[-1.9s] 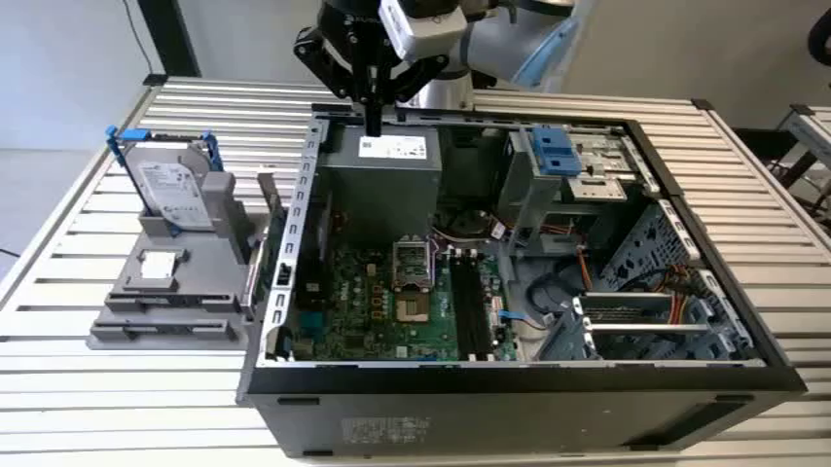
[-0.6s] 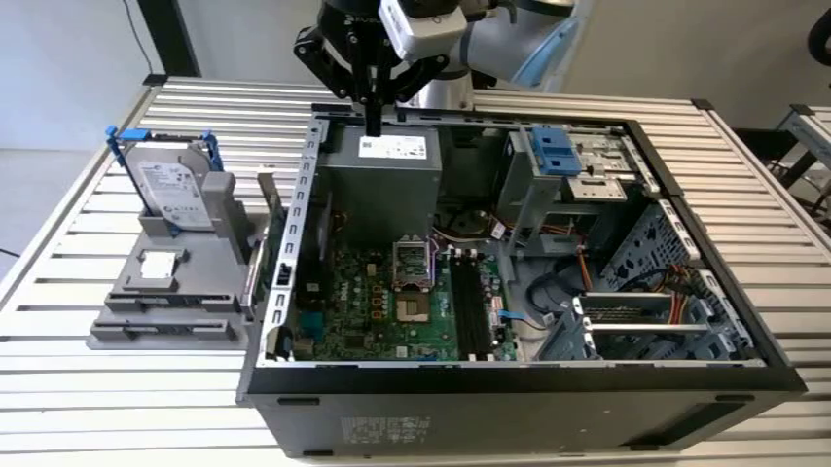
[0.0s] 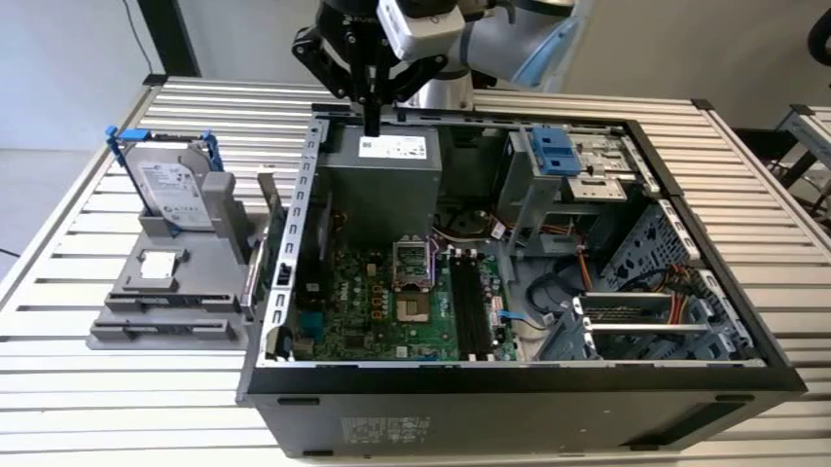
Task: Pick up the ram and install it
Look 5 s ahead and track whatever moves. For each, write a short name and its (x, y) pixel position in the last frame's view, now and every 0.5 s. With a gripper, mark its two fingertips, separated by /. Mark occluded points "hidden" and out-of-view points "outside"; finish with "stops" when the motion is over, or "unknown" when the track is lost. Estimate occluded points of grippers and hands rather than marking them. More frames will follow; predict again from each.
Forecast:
gripper: (372, 130)/(372, 130) (363, 130)/(363, 130) (351, 130)/(351, 130) (340, 129)/(340, 129) (329, 129)/(329, 129) (318, 129)/(318, 129) (308, 128)/(308, 128) (297, 128)/(297, 128) (286, 128)/(286, 128) (275, 127)/(275, 127) (263, 127)/(263, 127)

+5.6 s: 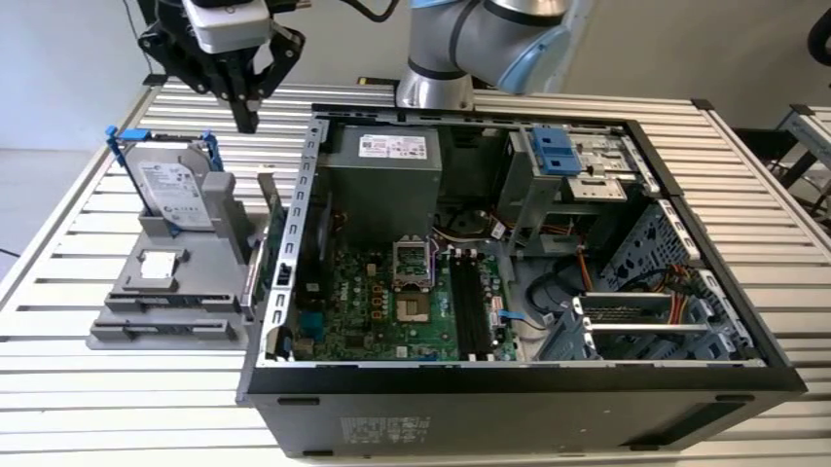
gripper: (250, 126)/(250, 126) (240, 126)/(240, 126) (228, 126)/(228, 126) (219, 125)/(219, 125) (210, 125)/(210, 125) (200, 125)/(200, 125) (188, 124)/(188, 124) (175, 124)/(175, 124) (162, 124)/(162, 124) (150, 123)/(150, 123) (138, 123)/(138, 123)

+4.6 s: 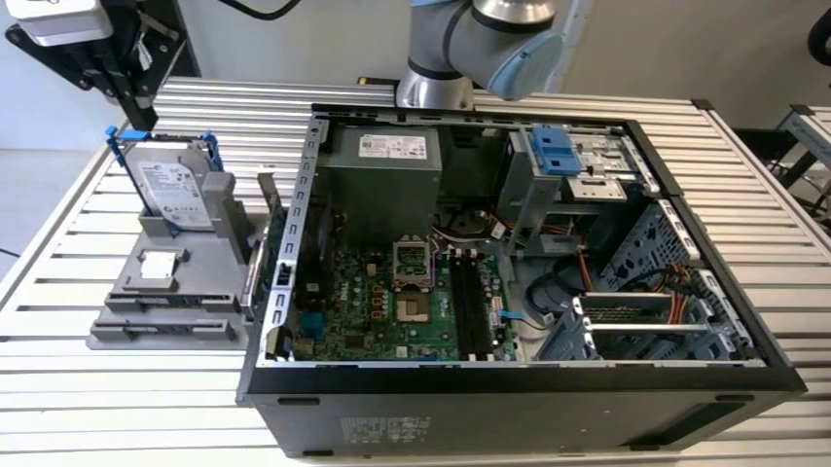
gripper: (147, 123)/(147, 123) (136, 123)/(136, 123) (135, 123)/(135, 123) (134, 123)/(134, 123) (132, 126)/(132, 126) (129, 132)/(129, 132) (125, 137)/(125, 137) (122, 143)/(122, 143) (119, 148)/(119, 148) (116, 154)/(116, 154) (111, 161)/(111, 161)

